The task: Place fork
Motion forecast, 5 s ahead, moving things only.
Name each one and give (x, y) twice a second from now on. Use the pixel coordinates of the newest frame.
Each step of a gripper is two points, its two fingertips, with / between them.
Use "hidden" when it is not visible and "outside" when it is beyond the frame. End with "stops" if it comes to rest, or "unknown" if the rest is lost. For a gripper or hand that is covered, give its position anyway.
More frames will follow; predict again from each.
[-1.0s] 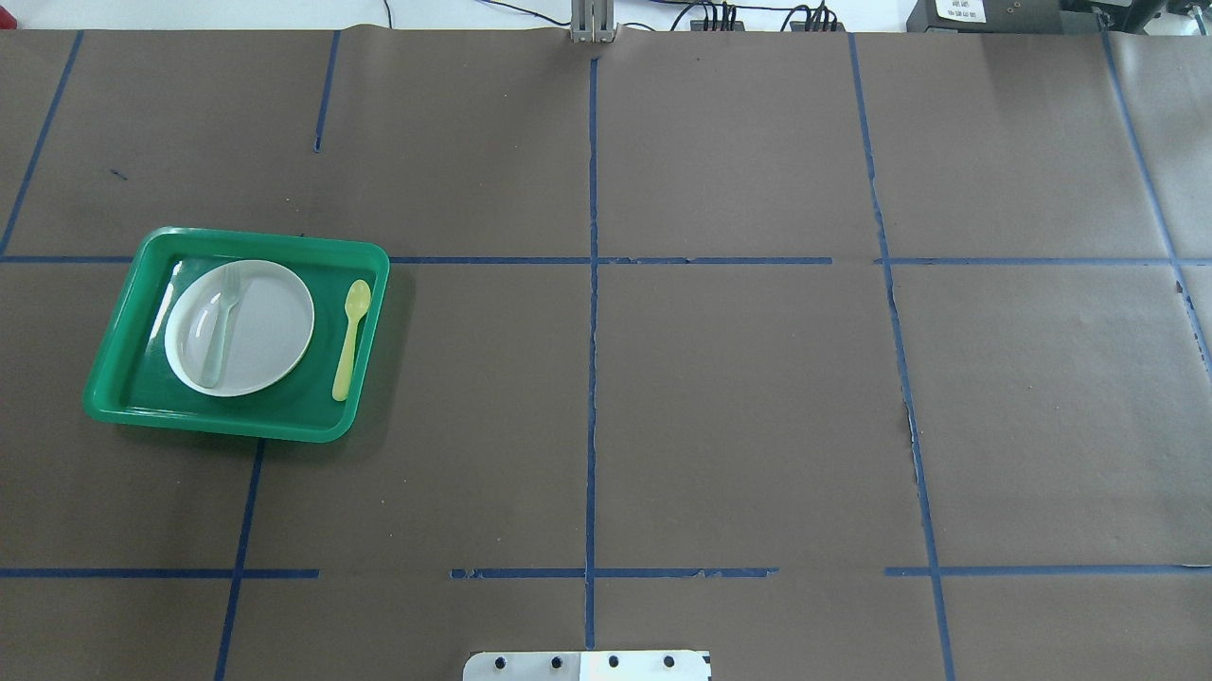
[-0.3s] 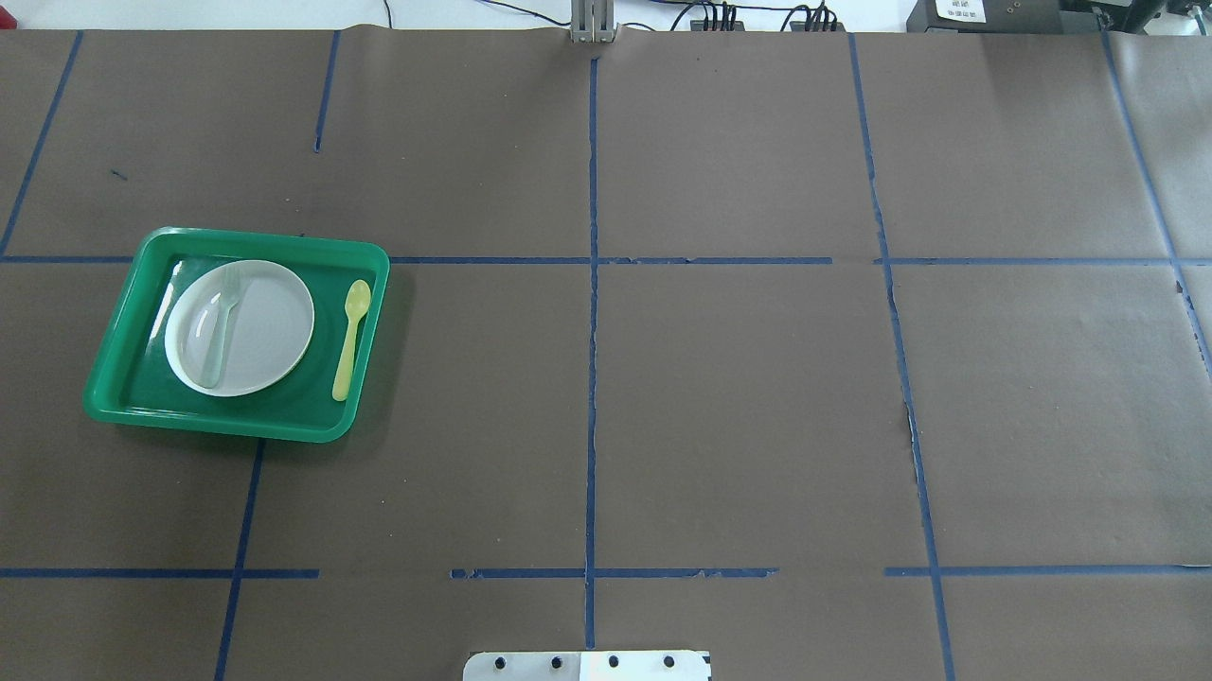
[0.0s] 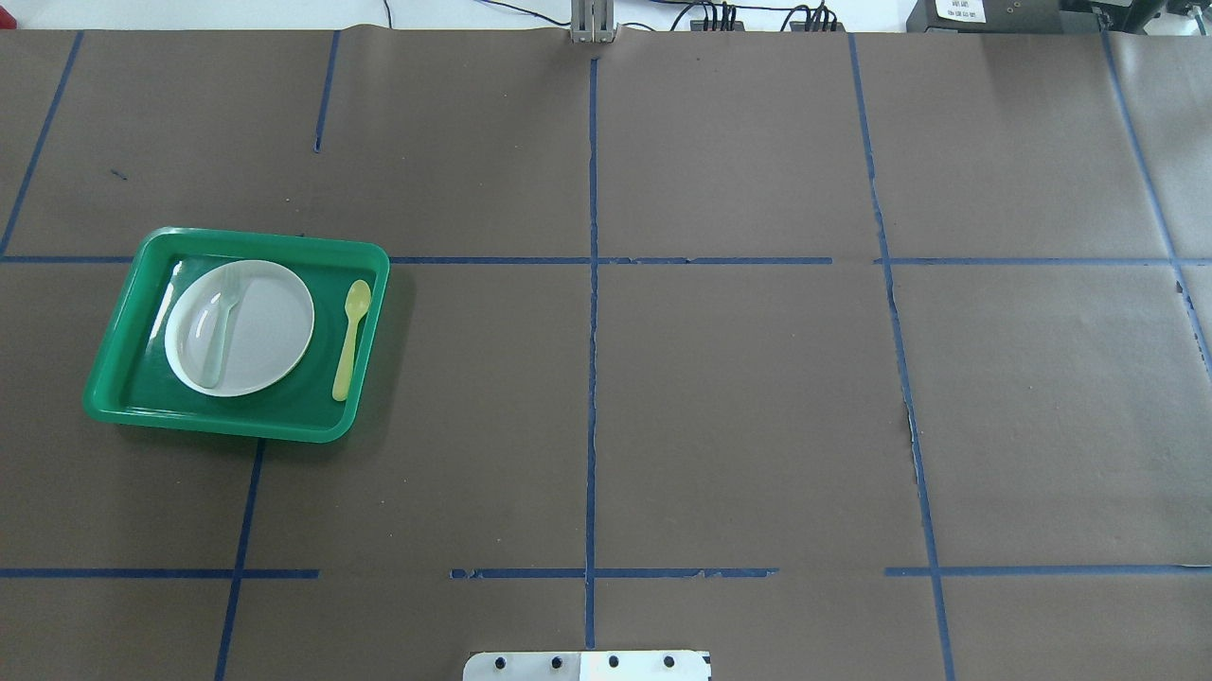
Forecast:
pale translucent plastic fork: (223, 329) (223, 329) (223, 329) (223, 329) (223, 329) (223, 329) (223, 329) (224, 329) (225, 326) (201, 318) (158, 319)
robot's left gripper: outside outside/(54, 271) (88, 288)/(160, 291) (159, 307)/(226, 311) (172, 314)/(231, 318) (191, 323)/(244, 326) (209, 328)/(237, 329) (216, 328)/(233, 329) (223, 325)/(234, 326) (193, 314)/(204, 315) (143, 319)/(154, 320)

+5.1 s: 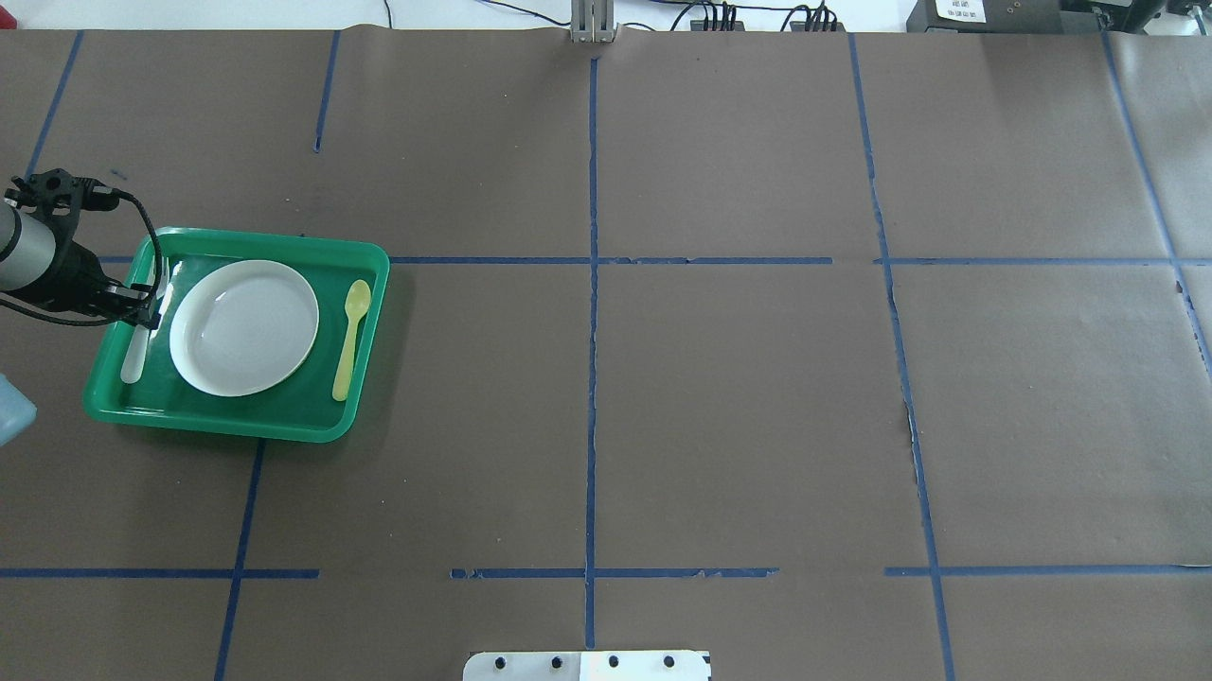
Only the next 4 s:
robot's left gripper: (141, 320)/(152, 321) (134, 325)/(148, 327) (103, 308)/(159, 316) (9, 238)/(77, 261) outside outside outside stops

